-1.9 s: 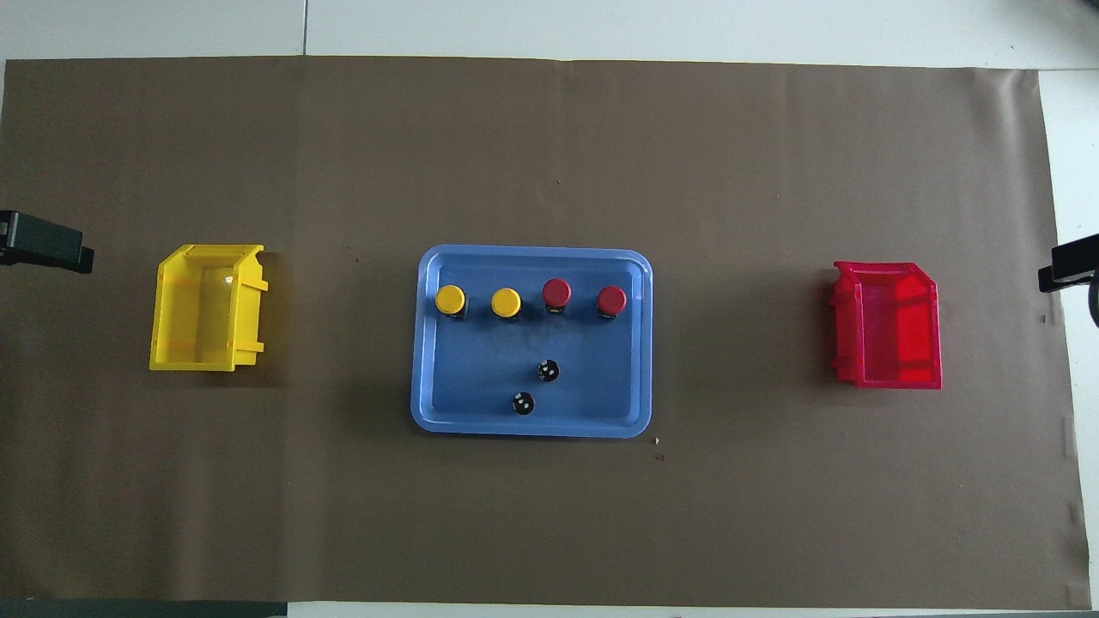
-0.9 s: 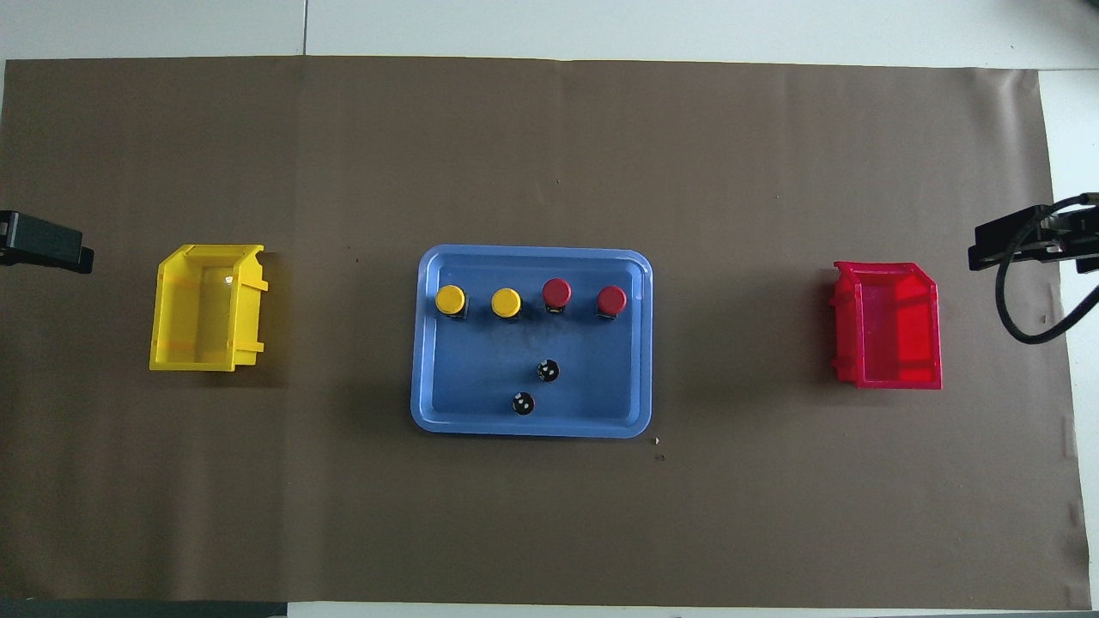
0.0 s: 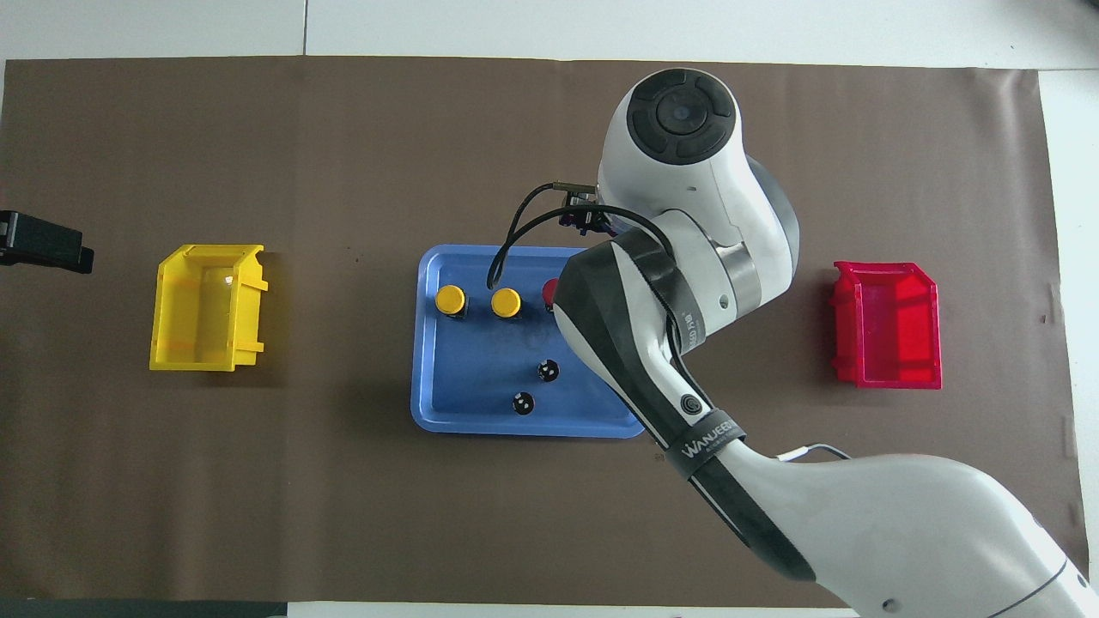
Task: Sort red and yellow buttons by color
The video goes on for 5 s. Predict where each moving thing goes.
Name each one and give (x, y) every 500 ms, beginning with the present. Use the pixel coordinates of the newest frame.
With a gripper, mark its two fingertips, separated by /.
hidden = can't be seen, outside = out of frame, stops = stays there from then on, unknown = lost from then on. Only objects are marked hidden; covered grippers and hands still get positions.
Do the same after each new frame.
red button: hidden (611, 302) (611, 302) (611, 302) (611, 301) hidden (912, 280) (902, 324) (897, 342) stops
yellow button: (450, 302) (450, 302) (450, 302) (450, 302) (450, 302) (450, 302) (450, 302) (450, 302) (450, 302) (450, 302) (362, 304)
robot's left gripper: (79, 260)/outside (79, 260)/outside (79, 260)/outside (79, 260)/outside (78, 260)/outside (257, 238)/(169, 245) (441, 279)/(379, 281) (465, 297)/(407, 298) (467, 296)/(420, 298) (459, 297)/(432, 299) (352, 281)/(320, 281)
robot's right gripper: (656, 240)/(587, 227) (656, 279)/(592, 269) (649, 295)/(591, 286) (642, 297)/(597, 291) (628, 291)/(601, 288) (674, 271)/(644, 270) (922, 267)/(888, 271) (948, 310)/(918, 314) (927, 332)/(899, 335) (922, 337)/(891, 341) (947, 323)/(899, 331)

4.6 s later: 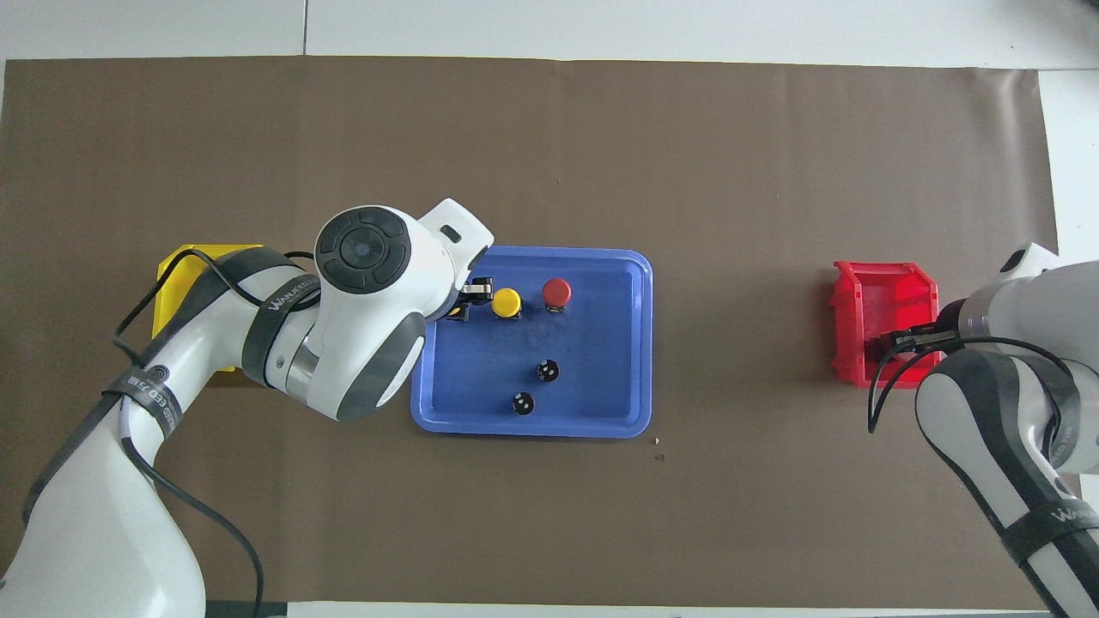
red button: (556, 295) (556, 295) (556, 295) (556, 295) (556, 295) hidden hidden hidden (864, 268) (924, 295) (907, 300)
yellow button: (450, 302) (348, 305) (246, 307) (191, 321) (203, 330) (204, 331) (204, 331) (204, 331) hidden hidden (204, 331)
robot's left gripper: (459, 297)/(431, 299) (316, 280)/(283, 280) (191, 296)/(158, 302) (191, 309)/(162, 314) (210, 321)/(182, 325) (211, 319)/(172, 324) (153, 276)/(84, 283) (111, 249)/(16, 255) (342, 259)/(261, 255) (497, 285)/(430, 290) (524, 291)/(460, 299)
robot's right gripper: (925, 336)/(888, 341) (951, 312)/(901, 322) (726, 256)/(649, 252) (606, 263)/(538, 254) (596, 267)/(534, 260) (588, 280)/(535, 276) (581, 283)/(539, 280) (574, 289)/(547, 287) (723, 237)/(691, 239) (948, 280)/(915, 284) (932, 283)/(903, 287)

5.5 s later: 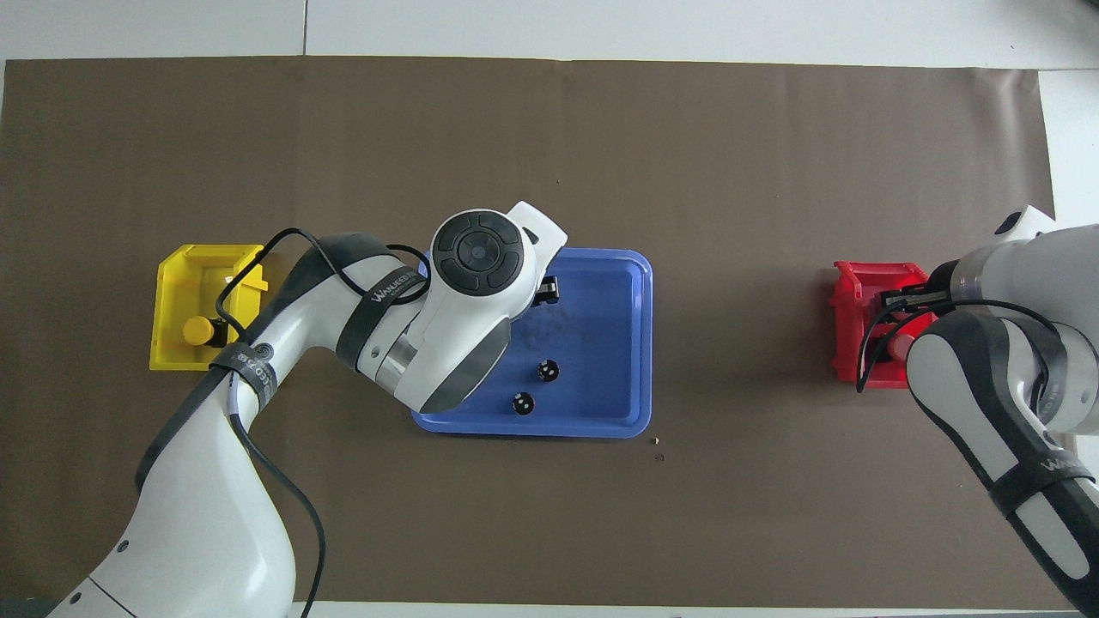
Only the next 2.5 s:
yellow button: hidden hidden hidden (251, 244) (207, 261) (195, 277)
robot's left gripper: (526, 297)/(470, 303) (518, 301)/(489, 304) (493, 279)/(464, 284) (251, 233)/(214, 235) (170, 250)/(137, 252) (202, 273)/(172, 275)
robot's right gripper: (908, 297)/(881, 300) (944, 290)/(880, 298) (1071, 263)/(985, 273) outside/(1090, 277) outside/(1080, 280) outside/(1075, 279)

